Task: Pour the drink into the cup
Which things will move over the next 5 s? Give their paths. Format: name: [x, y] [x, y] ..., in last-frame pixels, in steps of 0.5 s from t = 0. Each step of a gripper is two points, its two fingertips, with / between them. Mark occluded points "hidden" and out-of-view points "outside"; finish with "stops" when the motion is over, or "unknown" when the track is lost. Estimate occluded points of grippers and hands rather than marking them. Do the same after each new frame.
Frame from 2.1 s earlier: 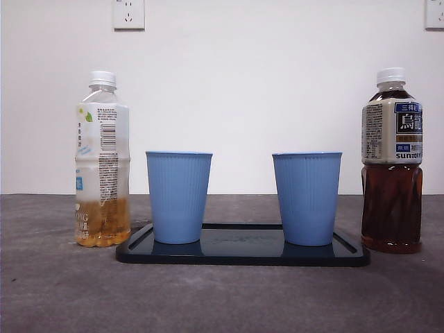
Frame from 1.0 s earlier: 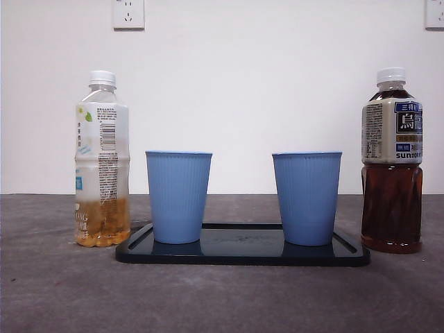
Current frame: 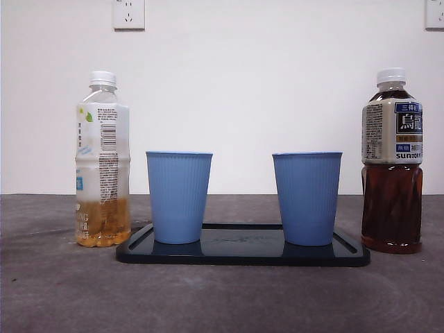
dark oolong tea bottle: [392, 162] [392, 162] [392, 162] [392, 162] [392, 162] [392, 162] [391, 162] [398, 158] [409, 140] [419, 115] [418, 107]
right gripper: outside outside [423, 90]/[443, 108] [389, 142]/[443, 154] [375, 161]/[438, 171] [363, 169]/[421, 178] [362, 174]/[406, 180] [374, 172]/[408, 175] [398, 158]/[423, 156] [428, 137]/[440, 132] [439, 128]/[443, 117]

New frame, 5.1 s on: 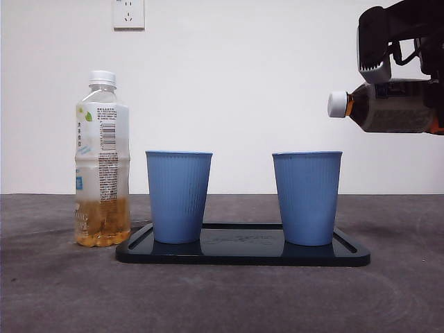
dark oolong tea bottle: [417, 107] [412, 109] [408, 103] [393, 83] [399, 93] [392, 135] [381, 160] [384, 163] stops
right gripper: [440, 127]/[443, 115] [435, 128]/[443, 114] [426, 121]/[439, 110] [388, 98]/[418, 94] [379, 108]/[412, 105] [371, 151]/[404, 151] [359, 172]/[393, 174] [353, 173]/[402, 176] [371, 154]/[425, 159] outside outside

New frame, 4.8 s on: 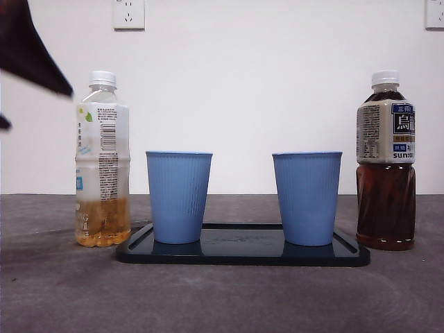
amber tea bottle with white label: [103, 162] [103, 162] [103, 162] [103, 162] [103, 162] [101, 162] [99, 161] [93, 142] [77, 120] [60, 83] [54, 81]
left gripper: [71, 94]/[10, 126] [108, 138]/[48, 158] [127, 159]/[69, 171] [130, 177]/[72, 182] [133, 185]/[77, 190] [126, 193]/[85, 194] [122, 190]/[86, 192] [116, 171]/[80, 173] [91, 150]/[59, 144] [54, 113]/[29, 103] [29, 113]/[9, 100]

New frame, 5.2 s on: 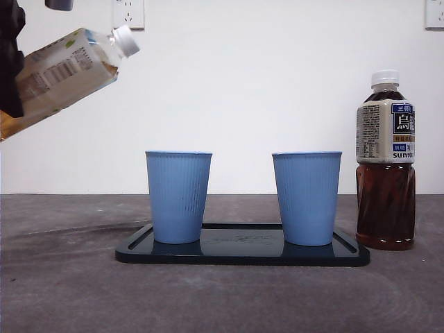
amber tea bottle with white label: [53, 83] [56, 100] [67, 113] [78, 110] [79, 111] [80, 114] [88, 101] [100, 80] [92, 40] [96, 72] [87, 87]
left gripper: [21, 116]/[3, 101] [19, 128]/[2, 111] [30, 138]/[12, 122] [43, 133]/[22, 118] [44, 133]/[23, 118] [45, 135]/[24, 121] [61, 126]/[38, 107] [87, 110]/[61, 84] [105, 72]/[67, 67] [114, 103]/[76, 101] [111, 119]/[74, 121]

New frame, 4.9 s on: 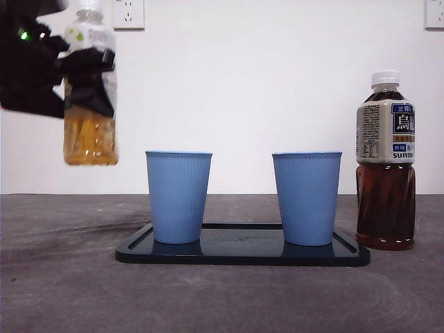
amber tea bottle with white label: [90, 82] [77, 108] [84, 139] [86, 158] [86, 161] stops
left gripper: [113, 114]/[76, 117] [102, 137]/[66, 141] [108, 166]/[72, 168] [109, 185]/[73, 187] [112, 185]/[68, 186] [117, 181]/[60, 182] [102, 160]/[40, 164] [71, 113]/[7, 123] [19, 33]/[0, 59] outside outside

